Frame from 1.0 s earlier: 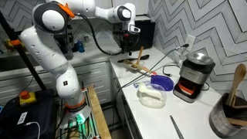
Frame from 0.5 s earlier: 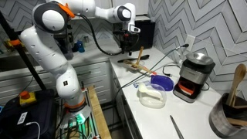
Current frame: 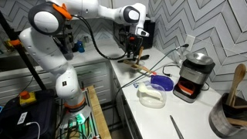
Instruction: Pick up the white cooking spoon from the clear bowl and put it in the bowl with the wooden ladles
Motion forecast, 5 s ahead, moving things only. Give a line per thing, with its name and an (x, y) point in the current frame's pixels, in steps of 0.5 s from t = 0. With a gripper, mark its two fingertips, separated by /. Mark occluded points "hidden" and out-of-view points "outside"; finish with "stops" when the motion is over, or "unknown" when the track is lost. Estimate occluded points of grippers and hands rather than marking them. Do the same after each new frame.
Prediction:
white cooking spoon: (151, 92) (151, 92) (151, 92) (151, 92) (151, 92) (151, 92) (151, 92) (151, 92) (151, 92) (152, 90) (152, 84)
gripper: (134, 61)/(129, 58) (133, 68)/(129, 64) (135, 74)/(129, 68) (138, 82)/(131, 76) (137, 85)/(129, 77) (139, 87)/(128, 80) (141, 89)/(129, 82) (145, 86)/(132, 82) (145, 86)/(136, 84) (142, 86)/(140, 86) (141, 81)/(140, 81)

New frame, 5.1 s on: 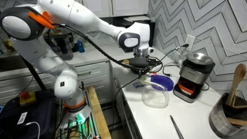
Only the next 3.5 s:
white cooking spoon: (152, 83) (145, 70) (144, 66) (143, 58) (142, 58) (140, 60) stops
gripper: (140, 79)/(140, 79) (136, 68)/(135, 68) (136, 65)/(135, 65) (135, 58)/(134, 59) (135, 62)/(134, 62) (134, 60)/(133, 61) (136, 56)/(131, 60) (140, 50)/(132, 56)

